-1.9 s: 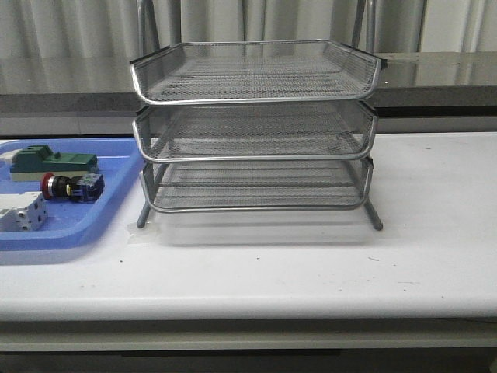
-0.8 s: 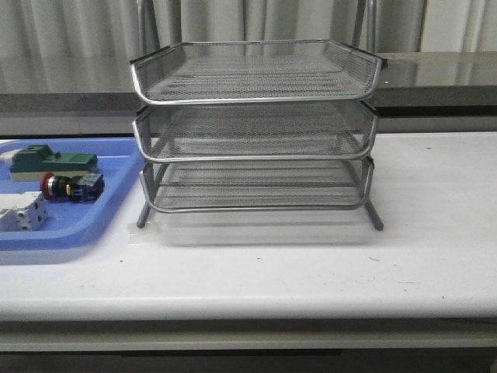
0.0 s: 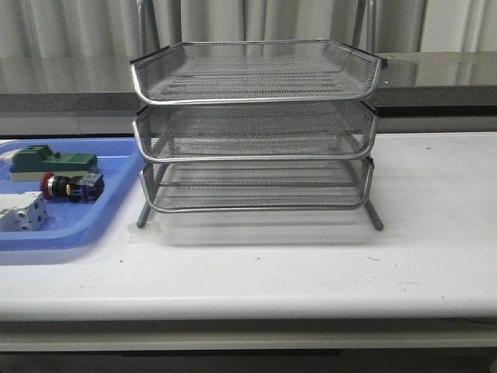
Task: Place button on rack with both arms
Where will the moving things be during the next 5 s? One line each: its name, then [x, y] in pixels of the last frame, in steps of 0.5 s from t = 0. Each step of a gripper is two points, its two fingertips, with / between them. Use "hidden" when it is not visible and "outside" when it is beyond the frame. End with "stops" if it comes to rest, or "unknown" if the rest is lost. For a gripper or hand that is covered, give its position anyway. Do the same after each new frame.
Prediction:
silver wire mesh tray: [256, 131] [256, 131] [256, 131] [256, 131] [256, 131] [254, 133] [253, 135] [255, 146] [256, 156] [258, 167] [259, 171]
robot's right gripper: outside outside [396, 123]/[431, 150] [367, 141]/[397, 166] [342, 146]/[370, 168] [346, 155]/[358, 165] [344, 159]/[356, 169] [370, 182]/[384, 193] [415, 215]/[427, 223] [426, 176]/[476, 200] outside

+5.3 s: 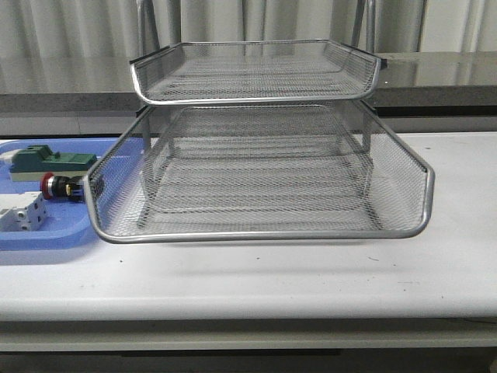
robot's left gripper: outside outside outside outside outside outside outside outside outside [9, 77]/[38, 98] [55, 133]/[65, 157]

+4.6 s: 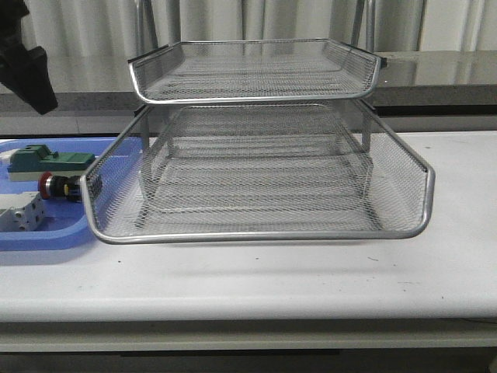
red push button switch: [72, 186] [72, 186] [72, 186] [72, 186] [72, 167] [63, 95] [53, 16] hidden [215, 85] [241, 139] [246, 158]
robot's left gripper: [26, 87]/[50, 109] [61, 143]/[68, 168] [79, 169]/[85, 194] [84, 185]/[91, 210] [88, 181]/[90, 192] [86, 114]/[92, 122] outside outside [260, 93]/[271, 103] [276, 150]/[288, 163] [274, 148]/[291, 165]

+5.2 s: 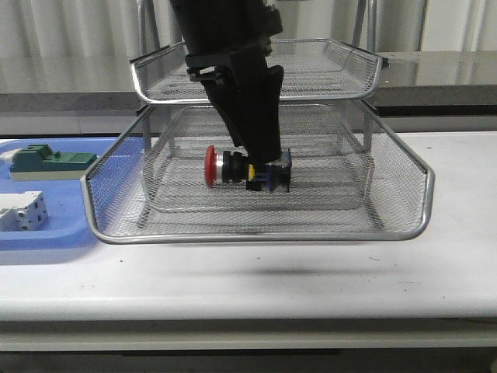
robot's left gripper: [275, 148]/[291, 165] [219, 40]/[238, 48] outside outside outside outside outside outside outside stops
robot's right gripper: outside outside outside outside outside outside outside outside outside outside [390, 254]/[390, 254]

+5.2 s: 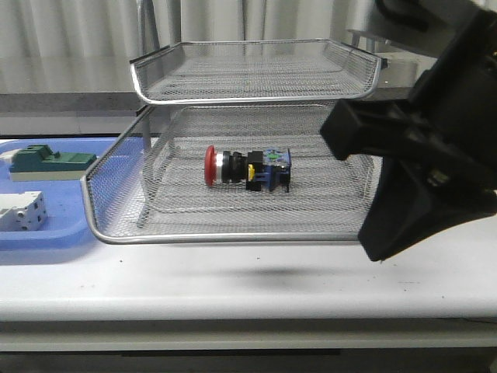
red push button switch: [248, 168] [248, 168] [249, 147] [249, 130] [249, 122] stops
silver wire mesh tray: [259, 171] [259, 171] [256, 152] [256, 138] [256, 131] stops
robot's right gripper: [361, 255]/[361, 255] [292, 279]/[292, 279] [275, 240]/[275, 240] [272, 164]/[272, 164] [290, 143]/[290, 143] [464, 33]/[464, 33] outside outside outside outside outside

